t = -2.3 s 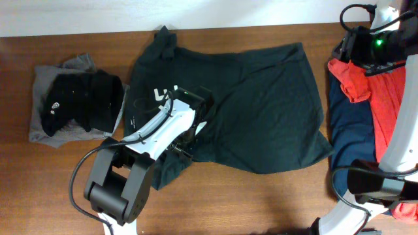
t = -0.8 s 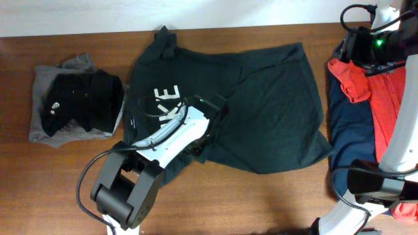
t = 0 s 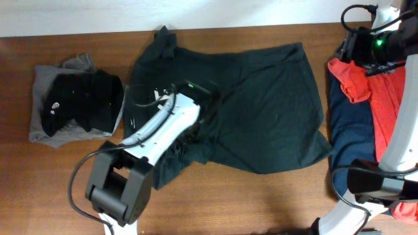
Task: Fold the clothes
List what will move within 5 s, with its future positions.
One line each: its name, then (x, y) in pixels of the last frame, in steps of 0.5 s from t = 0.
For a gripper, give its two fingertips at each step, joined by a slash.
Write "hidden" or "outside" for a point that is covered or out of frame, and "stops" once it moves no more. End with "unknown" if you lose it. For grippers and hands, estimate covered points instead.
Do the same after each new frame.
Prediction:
robot's left gripper: (170, 136)/(170, 136) (180, 144)/(193, 148) (171, 141)/(185, 144) (177, 146)/(177, 146) (174, 129)/(174, 129) (170, 127)/(176, 129) (165, 133)/(184, 137) (164, 140)/(183, 143) (178, 143)/(190, 140) (176, 131)/(176, 131) (186, 135)/(199, 141)
robot's right gripper: (334, 54)/(353, 60) (328, 61)/(346, 67) (328, 61)/(346, 68) (328, 61)/(346, 68) (327, 60)/(346, 67) (299, 87)/(314, 94) (292, 89)/(307, 96) (292, 89)/(307, 96) (292, 88)/(307, 95) (317, 90)/(331, 100) (320, 89)/(334, 99)

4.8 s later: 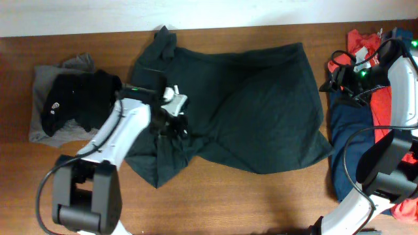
dark green T-shirt: (227, 108) (227, 108) (227, 108) (227, 108) (227, 108) (227, 108) (227, 107) (225, 105) (222, 103) (219, 100) (219, 100)
robot's left gripper: (179, 131)/(189, 132) (183, 136)/(197, 147) (189, 144)/(189, 144) (194, 115)/(201, 121) (149, 137)/(164, 137) (166, 142)/(167, 142) (147, 137)/(147, 137) (133, 119)/(133, 119) (130, 117)/(130, 117) (120, 117)/(120, 117) (115, 114)/(115, 114)
robot's right gripper: (320, 89)/(334, 99) (320, 89)/(334, 99) (320, 89)/(334, 99) (320, 89)/(334, 99) (320, 89)/(334, 99) (320, 89)/(334, 99) (321, 90)/(336, 100) (310, 118)/(325, 129) (304, 139)/(314, 147) (308, 145)/(320, 153) (312, 144)/(326, 154)

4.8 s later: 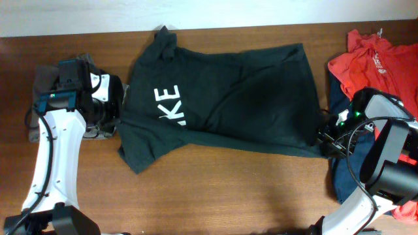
robot's right gripper: (312, 145)/(325, 155) (316, 127)/(327, 139) (316, 142)/(326, 153) (319, 132)/(328, 142) (315, 146)/(325, 159) (315, 147)/(324, 158) (316, 148)/(326, 161) (317, 155)/(322, 162) (322, 158)/(322, 158) (329, 133)/(329, 133) (318, 101)/(318, 101)

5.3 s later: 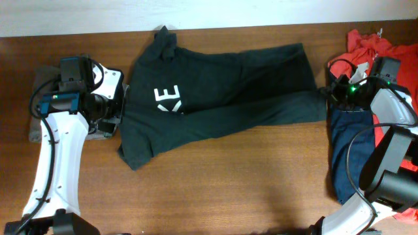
robot's left gripper: (117, 107)/(117, 107) (114, 105)/(126, 106) (116, 141)/(135, 139) (116, 130)/(131, 127) (127, 118)/(132, 117) (121, 94)/(121, 94) (122, 116)/(135, 113) (129, 111)/(129, 111) (127, 85)/(127, 85) (125, 80)/(133, 79) (120, 130)/(137, 125)
robot's right gripper: (321, 91)/(321, 92) (312, 84)/(325, 97) (309, 102)/(323, 114) (310, 102)/(323, 114) (310, 102)/(323, 114) (304, 102)/(318, 113) stops

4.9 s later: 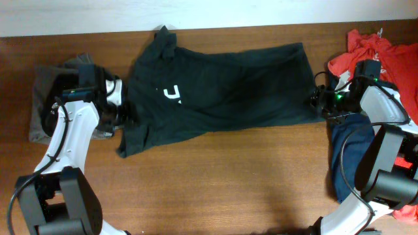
dark green T-shirt: (212, 91) (212, 91) (210, 92) (204, 97) (204, 97) (210, 100) (214, 106) (216, 110) stops
robot's left gripper: (121, 124)/(138, 120) (124, 148)/(131, 146) (117, 148)/(117, 148) (108, 150)/(108, 150) (108, 150)/(108, 150) (108, 150)/(108, 150) (111, 158)/(111, 158) (96, 130)/(120, 121) (152, 56)/(164, 55) (163, 58)/(174, 54) (163, 55)/(174, 52)
robot's right gripper: (305, 102)/(319, 114) (305, 103)/(320, 115) (320, 107)/(337, 119) (303, 112)/(317, 118) (305, 118)/(312, 121) (321, 128)/(322, 128) (329, 137)/(332, 138) (347, 101)/(364, 110) (341, 79)/(357, 89) (318, 54)/(334, 60) (296, 70)/(308, 76)

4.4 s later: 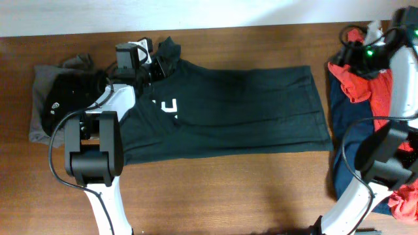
robot's left gripper: (162, 62)/(173, 58) (164, 53)/(176, 49) (162, 59)/(173, 56) (162, 61)/(173, 58) (159, 48)/(171, 46) (152, 48)/(165, 48) (146, 61)/(163, 61) (151, 32)/(167, 36) (163, 54)/(163, 54) (148, 41)/(148, 41) (140, 59)/(140, 59)
robot's right gripper: (329, 60)/(345, 68) (295, 70)/(306, 75) (299, 78)/(309, 83) (307, 82)/(315, 86) (305, 83)/(305, 83) (309, 80)/(309, 80) (319, 76)/(319, 76) (320, 76)/(320, 76) (320, 76)/(320, 76) (324, 78)/(324, 78) (326, 81)/(326, 81)

